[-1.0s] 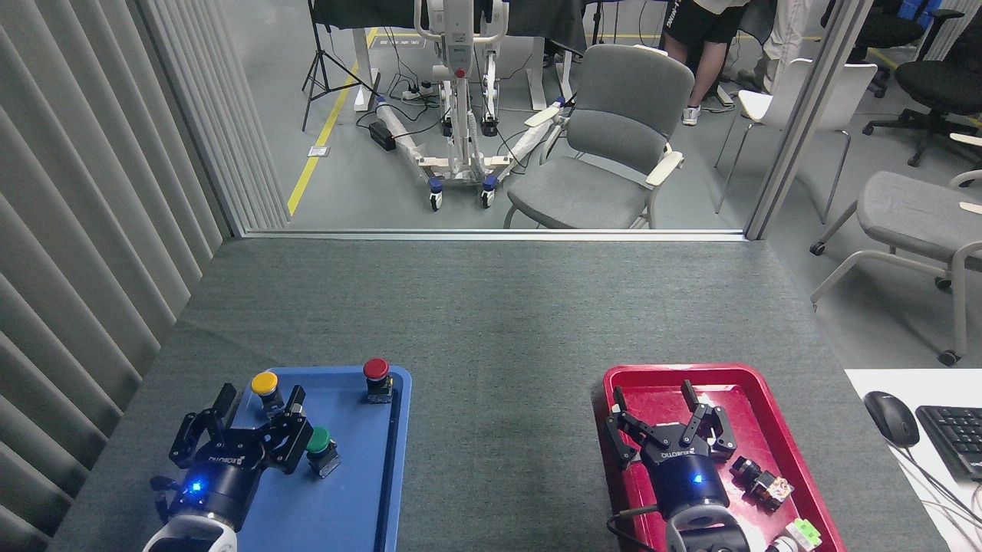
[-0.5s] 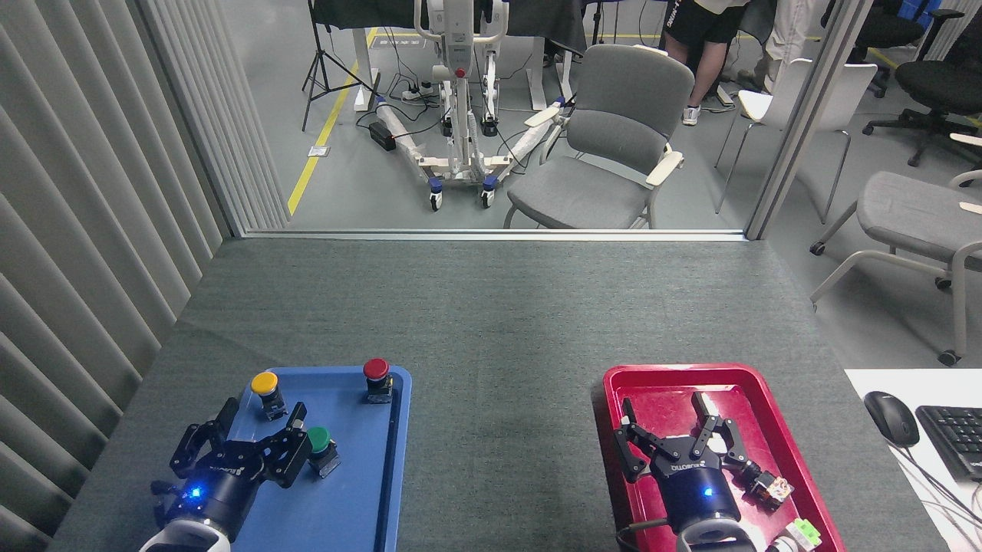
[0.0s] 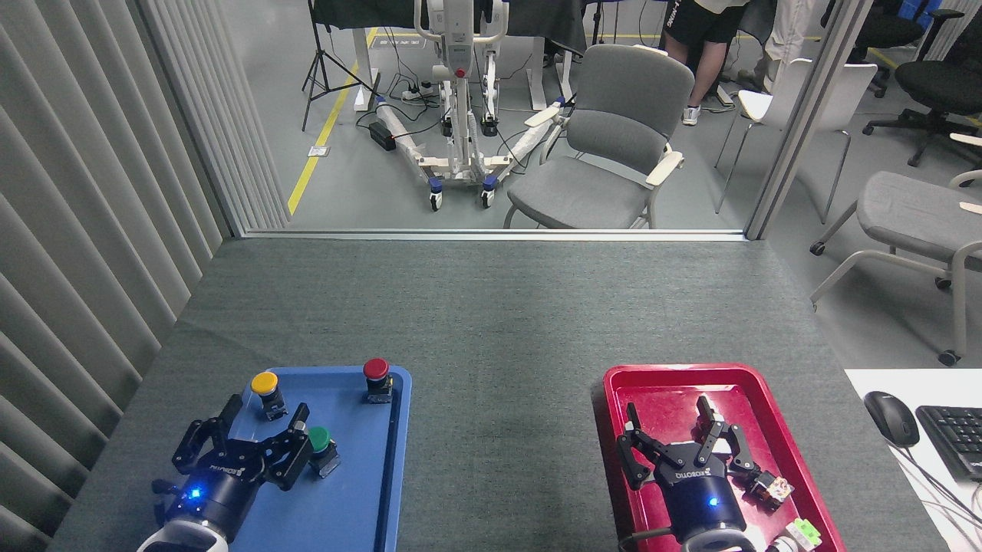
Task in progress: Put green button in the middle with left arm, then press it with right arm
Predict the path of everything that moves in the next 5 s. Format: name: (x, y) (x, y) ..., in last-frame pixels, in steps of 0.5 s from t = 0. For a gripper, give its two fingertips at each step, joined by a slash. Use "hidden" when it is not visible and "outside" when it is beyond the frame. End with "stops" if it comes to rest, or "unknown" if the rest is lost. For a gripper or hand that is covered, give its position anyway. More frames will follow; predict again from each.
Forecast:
green push button: (322, 451) (321, 449) (318, 448) (327, 431) (399, 416) (511, 442) (517, 448) stops
robot's left gripper: (241, 394)/(302, 401) (299, 429)/(354, 452) (307, 437)/(340, 447) (318, 443)/(318, 443) (442, 408)/(442, 408) (503, 433)/(521, 447) (484, 420)/(533, 455) (276, 418)/(340, 433) (247, 413)/(311, 416) stops
robot's right gripper: (697, 399)/(632, 406) (697, 402)/(632, 409) (697, 407)/(631, 414) (696, 407)/(631, 414) (698, 407)/(633, 412) (697, 409)/(632, 411) (644, 404)/(594, 409) (530, 405)/(530, 405) (513, 426)/(513, 426) (521, 425)/(516, 426) (588, 396)/(525, 399)

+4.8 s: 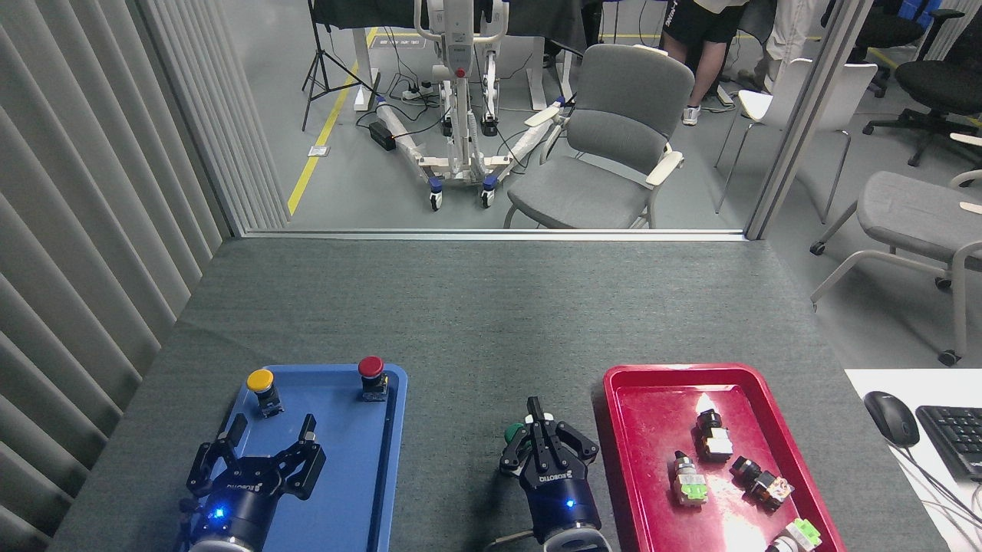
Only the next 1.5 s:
robot's right gripper: (563, 404)/(503, 413) (634, 403)/(571, 402) (697, 430)/(633, 424) (692, 426)/(628, 426)

